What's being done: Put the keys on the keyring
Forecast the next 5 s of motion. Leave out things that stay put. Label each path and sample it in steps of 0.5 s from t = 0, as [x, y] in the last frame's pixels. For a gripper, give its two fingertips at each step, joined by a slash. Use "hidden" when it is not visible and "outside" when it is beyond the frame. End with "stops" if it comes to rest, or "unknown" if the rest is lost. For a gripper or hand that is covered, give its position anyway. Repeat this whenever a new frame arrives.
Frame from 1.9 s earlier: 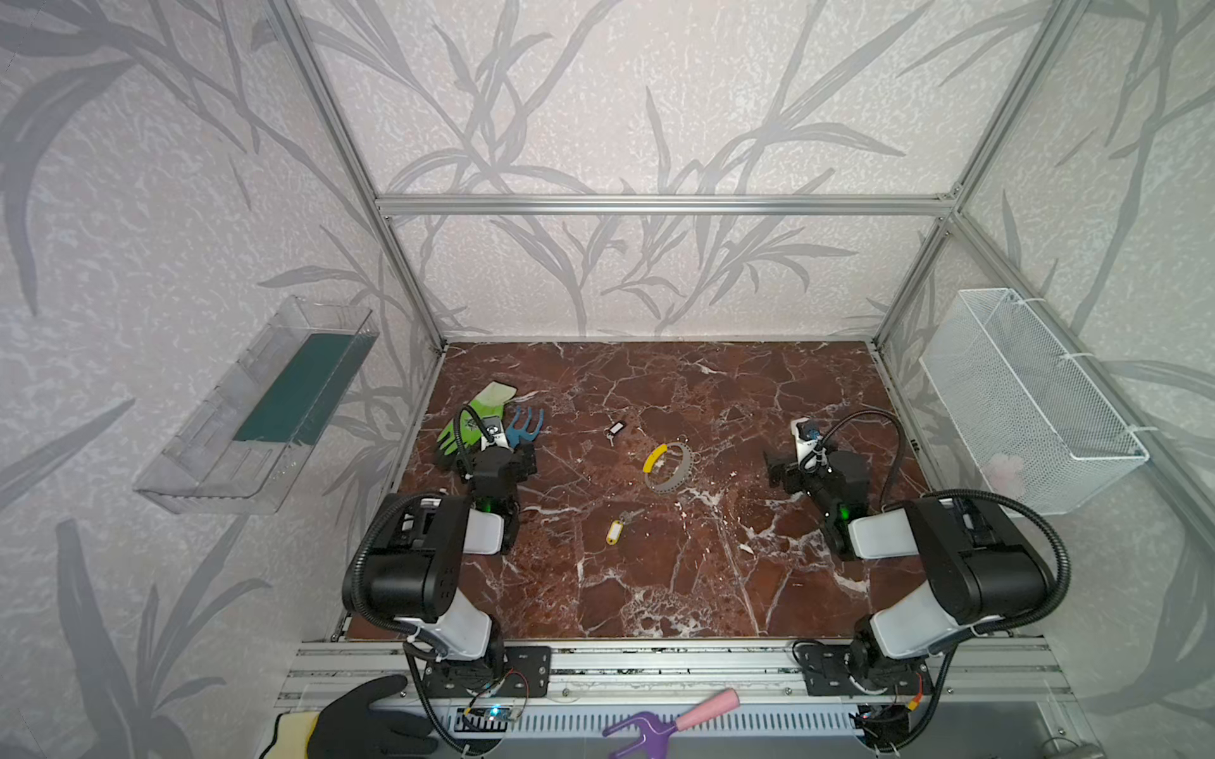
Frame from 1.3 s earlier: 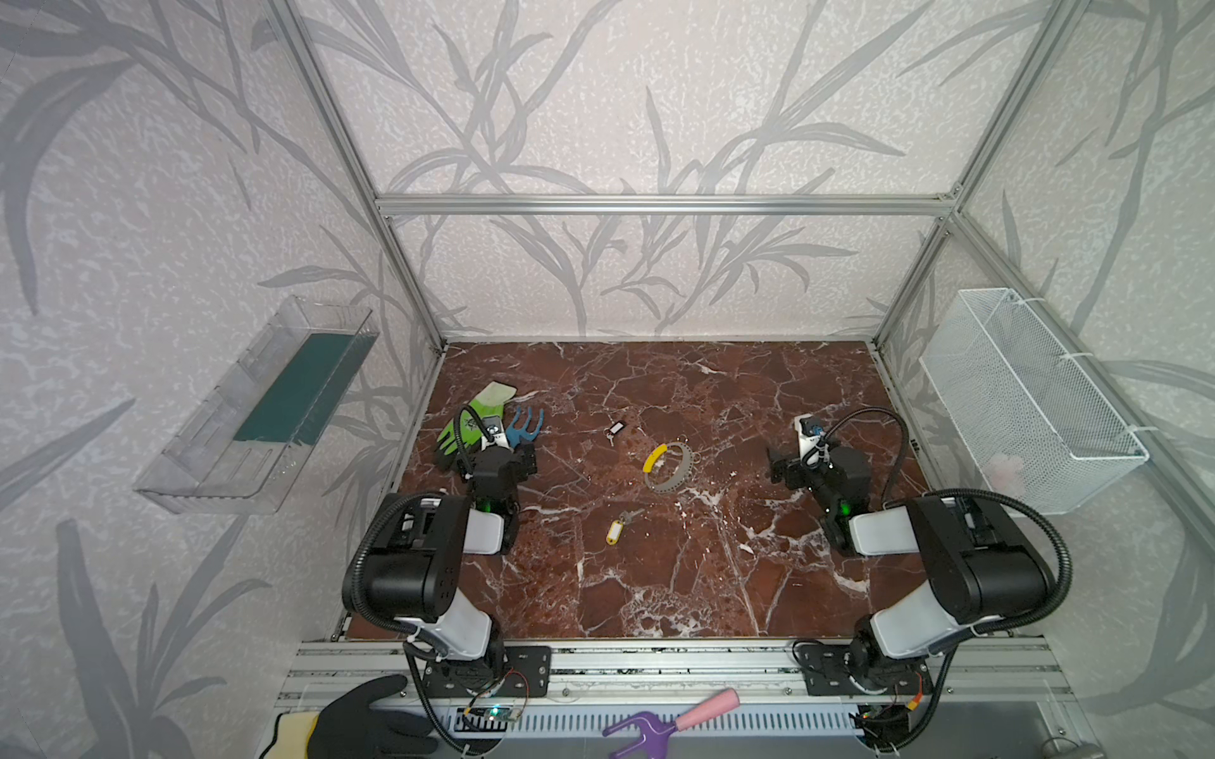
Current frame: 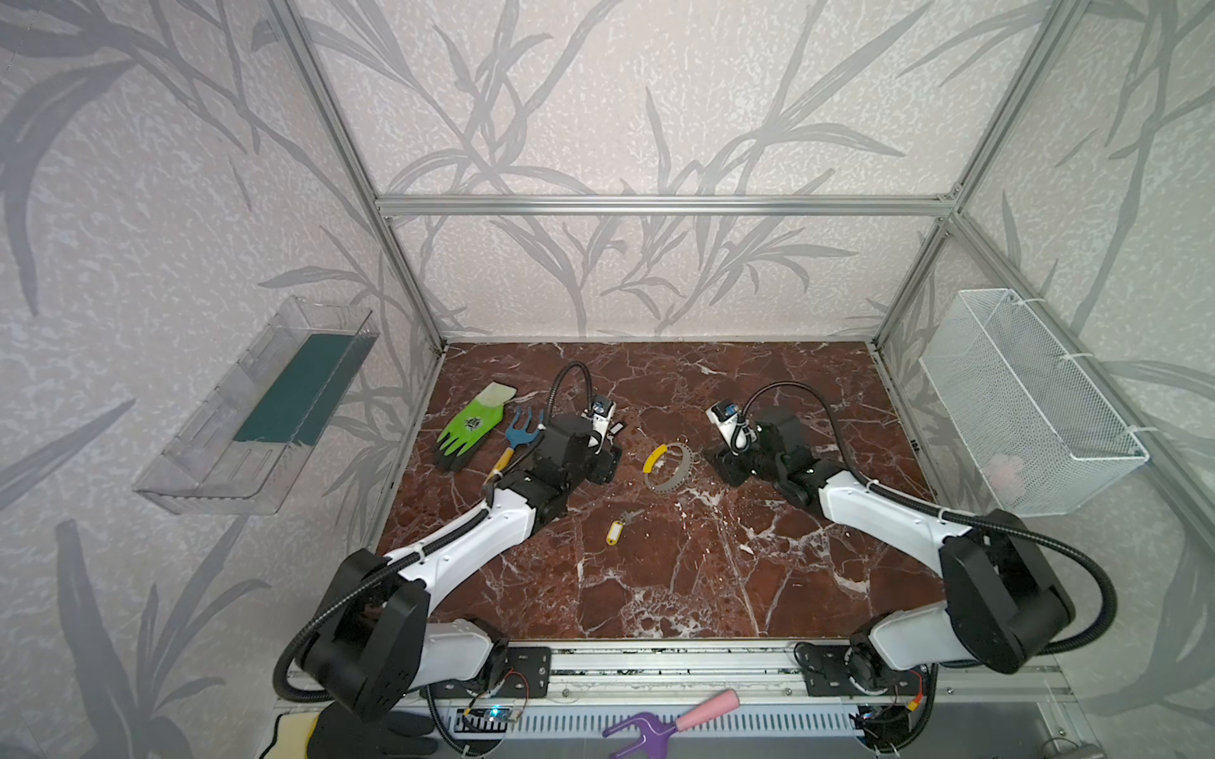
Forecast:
left gripper: [607, 455]/[621, 461] [622, 463]/[634, 469] stops

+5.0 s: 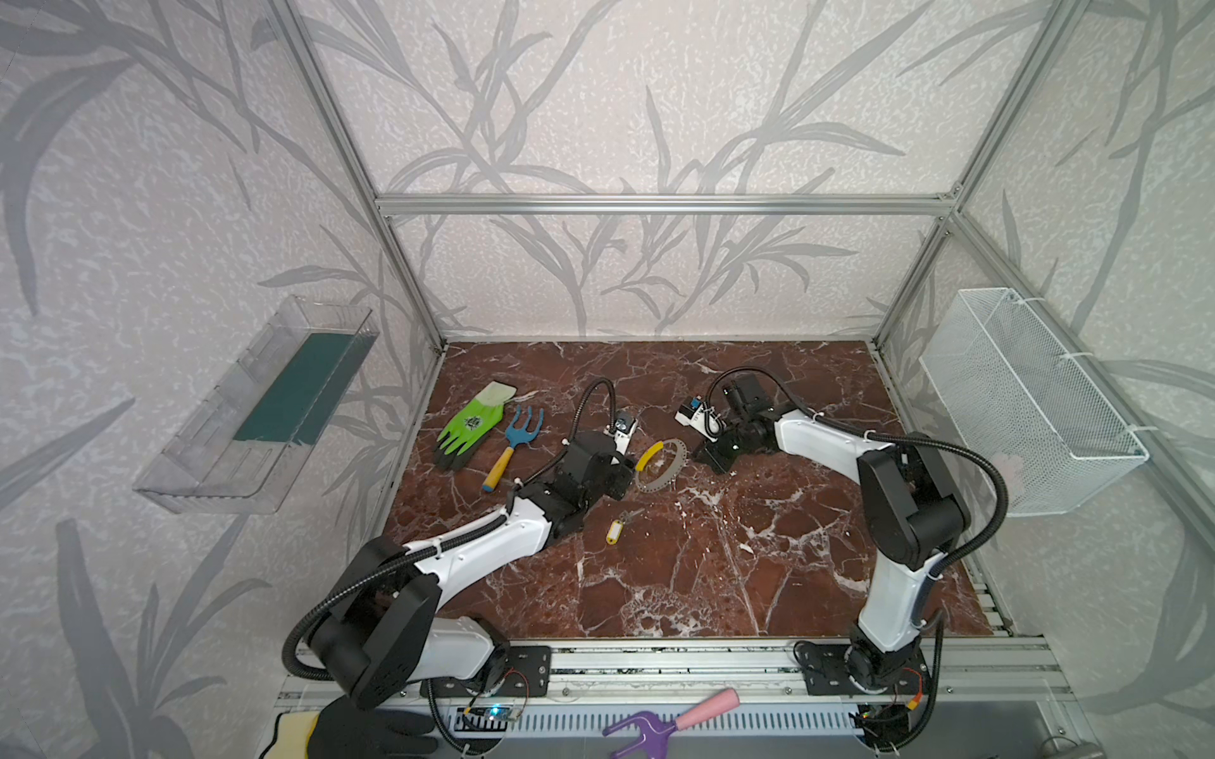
left gripper: [623, 469]/[634, 476] [628, 469]/[641, 478] [649, 469]/[658, 481] [662, 472]/[666, 486] [661, 469]/[666, 483] stops

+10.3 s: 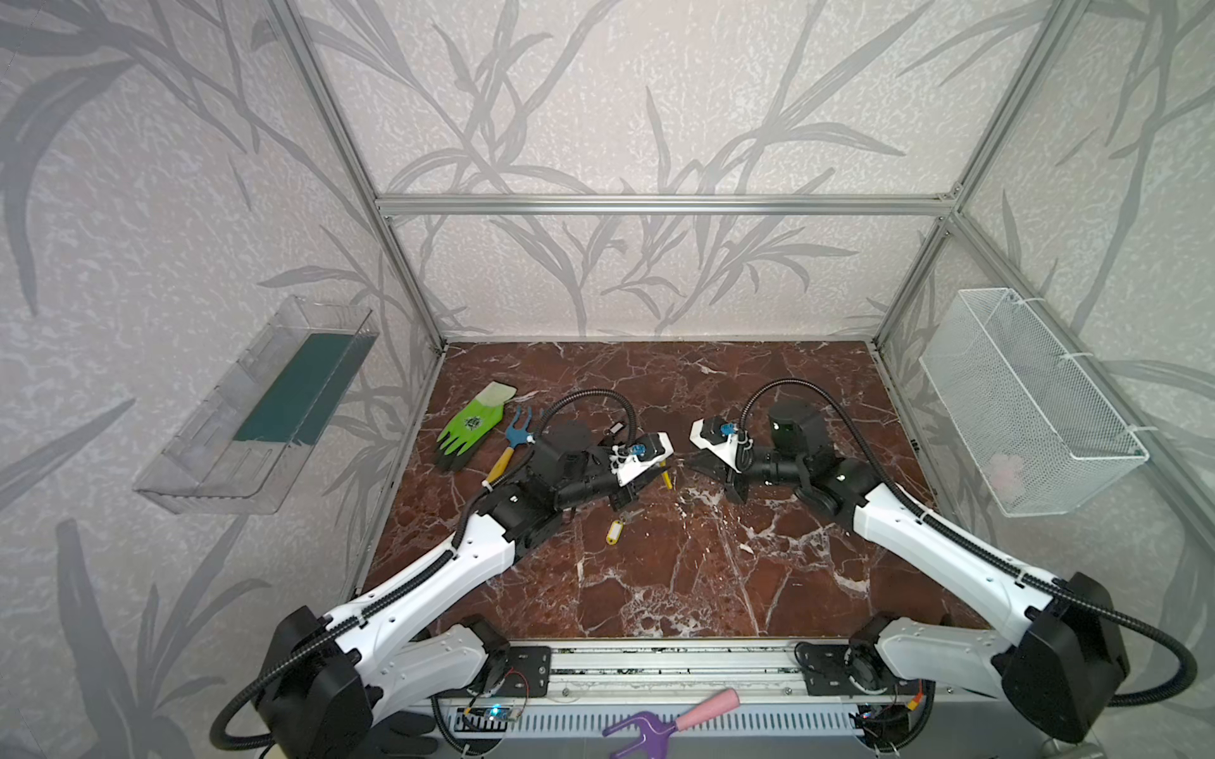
left gripper: [670, 463]/[670, 467] [675, 461]/[675, 465] [679, 459]/[679, 463] [683, 457]/[683, 461] stops

